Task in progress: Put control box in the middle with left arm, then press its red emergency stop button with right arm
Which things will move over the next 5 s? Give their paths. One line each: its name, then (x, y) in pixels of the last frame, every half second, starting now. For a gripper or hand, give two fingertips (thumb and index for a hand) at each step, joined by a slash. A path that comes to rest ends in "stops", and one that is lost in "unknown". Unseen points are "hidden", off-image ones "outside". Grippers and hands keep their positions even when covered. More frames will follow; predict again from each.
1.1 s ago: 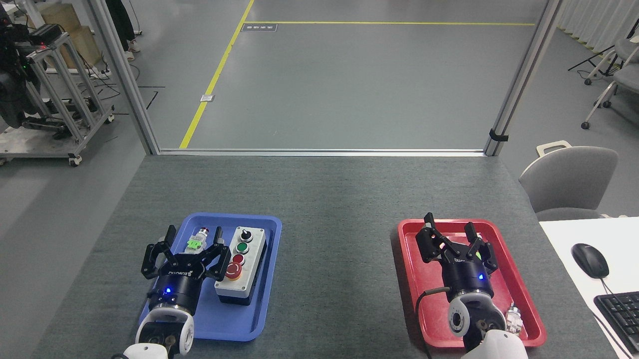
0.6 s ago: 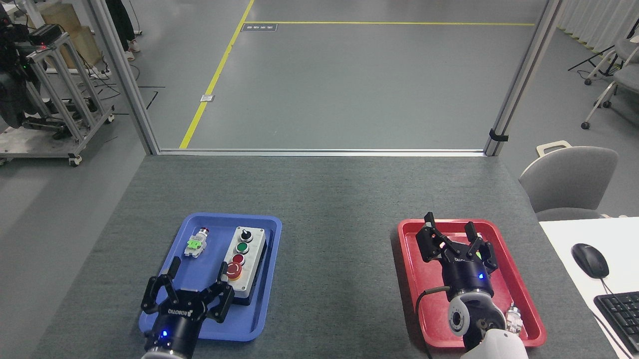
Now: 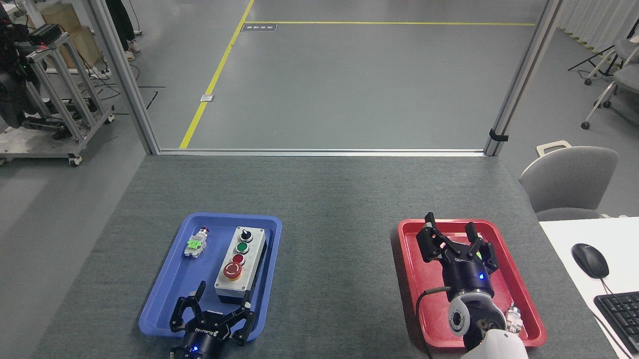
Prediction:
grey control box with buttons: (241, 264) (241, 264) (241, 262) (242, 256) (242, 235) (320, 246) (346, 273) (348, 282) stops
left robot hand: (248, 294)/(204, 283) (252, 285)/(210, 275) (255, 277)/(215, 267) (255, 268)/(218, 261) (255, 247)/(217, 241) (333, 262)/(295, 250) (356, 293)/(314, 279) (320, 318)/(278, 286) (247, 270)/(202, 258) (228, 232)/(183, 229) (221, 228)/(177, 229)
right robot hand: (429, 214)/(469, 224) (431, 213)/(471, 223) (432, 212)/(473, 222) (433, 212)/(474, 221) (433, 212)/(474, 221) (432, 211)/(473, 221) (441, 212)/(483, 225) (436, 201)/(459, 204) (365, 265)/(367, 240) (343, 283)/(342, 260) (337, 289)/(336, 268)
robot's left gripper: (204, 281)/(244, 288) (208, 277)/(247, 282) (216, 265)/(253, 270) (236, 260)/(236, 260) (236, 237)/(236, 237) (318, 250)/(318, 250) (323, 272)/(358, 288) (280, 284)/(319, 303) (199, 250)/(241, 258) (179, 226)/(220, 226) (177, 229)/(218, 226)
robot's right gripper: (467, 221)/(429, 214) (467, 221)/(430, 213) (469, 220)/(432, 213) (470, 220)/(433, 212) (471, 220)/(433, 212) (470, 220)/(432, 212) (479, 223)/(441, 212) (444, 200)/(444, 200) (359, 246)/(359, 246) (339, 260)/(339, 260) (334, 274)/(334, 274)

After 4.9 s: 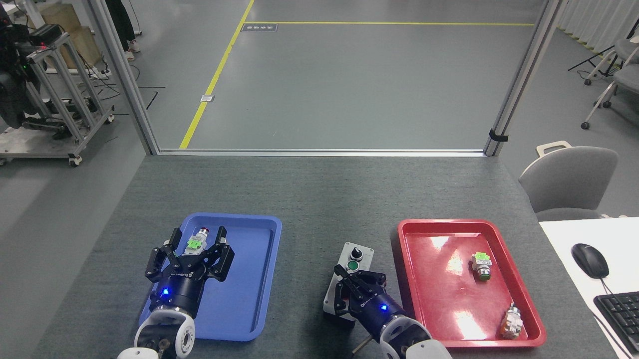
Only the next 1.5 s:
left robot hand: (222, 228)/(178, 229) (223, 233)/(180, 234) (234, 259)/(191, 259) (237, 267)/(194, 268)
right robot hand: (338, 289)/(337, 267) (352, 269)/(358, 254) (424, 201)/(457, 206) (438, 216)/(478, 230)
robot's left gripper: (178, 229)/(218, 226) (177, 227)/(218, 225) (192, 263)/(231, 261) (194, 268)/(233, 266)
robot's right gripper: (335, 272)/(335, 272) (364, 241)/(330, 259) (468, 205)/(432, 198) (474, 228)/(437, 217)

